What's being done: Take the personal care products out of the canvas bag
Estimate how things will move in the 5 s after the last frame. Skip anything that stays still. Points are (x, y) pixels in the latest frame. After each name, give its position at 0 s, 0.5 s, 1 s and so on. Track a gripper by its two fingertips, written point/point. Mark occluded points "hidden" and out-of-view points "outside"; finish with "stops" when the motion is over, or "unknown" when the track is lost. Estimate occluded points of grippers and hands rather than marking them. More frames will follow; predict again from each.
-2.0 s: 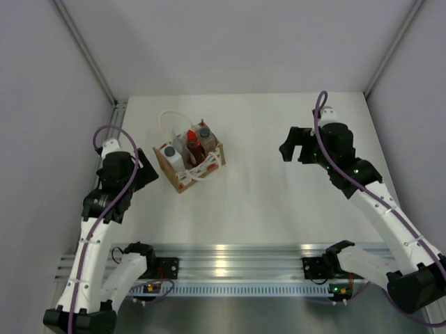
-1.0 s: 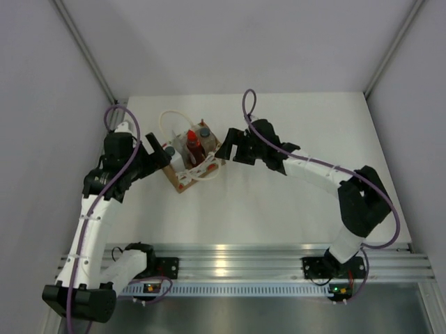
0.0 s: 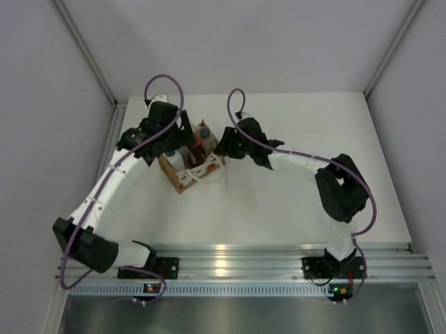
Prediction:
robot's left gripper: (164, 146)/(190, 138) (191, 128)/(211, 124) (189, 127)/(204, 124) (184, 136)/(198, 133) (185, 142)/(197, 139) (185, 144)/(198, 140) (185, 147)/(199, 143) (186, 150)/(198, 146) (185, 148)/(198, 145) (185, 145)/(198, 142) (184, 134)/(198, 132)

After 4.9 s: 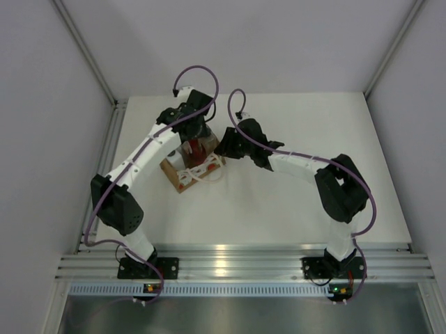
red bottle with red cap: (196, 147) (199, 141) (211, 167) (228, 198) hidden hidden (256, 216) stops
robot's left gripper: (183, 135)/(197, 132) (183, 125)/(198, 124) (186, 136)/(202, 137) (220, 185)/(234, 194) (248, 204)/(260, 214) (249, 197)/(270, 213) (212, 167)/(242, 172) (163, 147)/(187, 137) (171, 125)/(184, 119) (175, 135)/(183, 132) (178, 143)/(185, 140)

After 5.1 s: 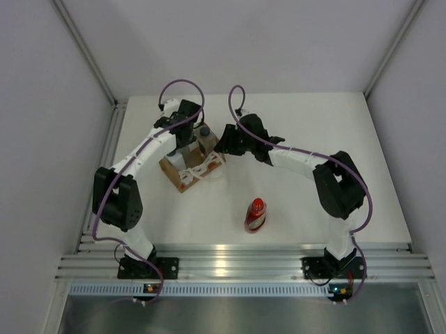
silvery squeeze tube: (187, 148) (187, 148) (190, 150) (190, 144) (190, 137) (199, 138) (223, 160) (230, 188) (238, 199) (240, 202) (240, 202)
robot's left gripper: (178, 144)/(185, 141) (180, 145)/(184, 143) (183, 144)/(187, 142) (186, 143)/(190, 142) (183, 125)/(187, 124) (178, 125)/(183, 125) (214, 152)/(219, 153) (227, 179)/(231, 182) (237, 193)/(240, 196) (238, 196)/(244, 200) (224, 177)/(248, 188)

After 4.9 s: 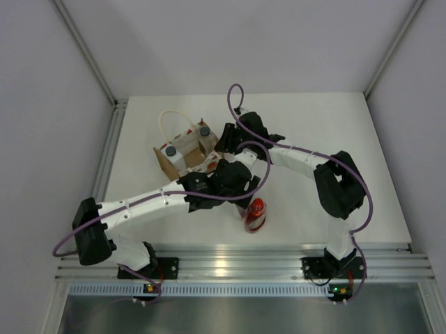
robot's left gripper: (227, 184)/(248, 195) (195, 147)/(223, 149) (182, 141)/(206, 131) (188, 140)/(208, 126) (196, 143)/(210, 133) (196, 143)/(211, 133) (196, 143)/(211, 133) stops

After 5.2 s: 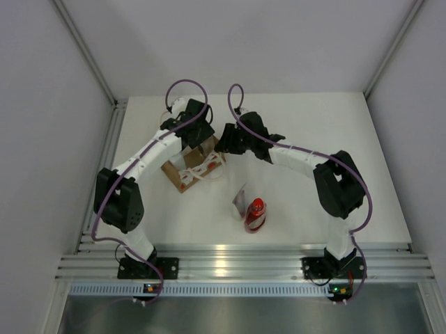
clear square bottle with dark cap: (207, 141) (205, 142) (203, 144) (203, 145) (204, 145) (203, 146) (201, 143) (200, 137) (200, 141) (203, 163) (204, 184)
robot's left gripper: (198, 142)/(208, 134) (194, 147)/(206, 138) (193, 151)/(205, 143) (197, 150)/(209, 144) (198, 146)/(209, 142) (196, 145)/(208, 144) (194, 142)/(207, 141) (190, 129)/(203, 130) (181, 133)/(195, 135) (188, 160)/(200, 165) (188, 185)/(200, 190)

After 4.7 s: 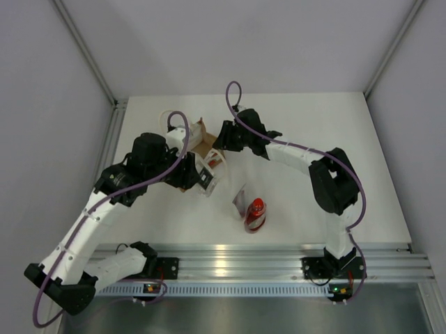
clear square bottle with dark cap: (203, 176) (205, 190) hidden hidden (218, 203) stops
robot's left gripper: (189, 173)/(200, 178) (192, 194)/(204, 199) (202, 197)/(215, 202) (209, 202)/(221, 207) (210, 194)/(229, 201) (190, 167)/(218, 172) (151, 151)/(176, 140) (160, 154)/(178, 136) (164, 155)/(181, 138) stops

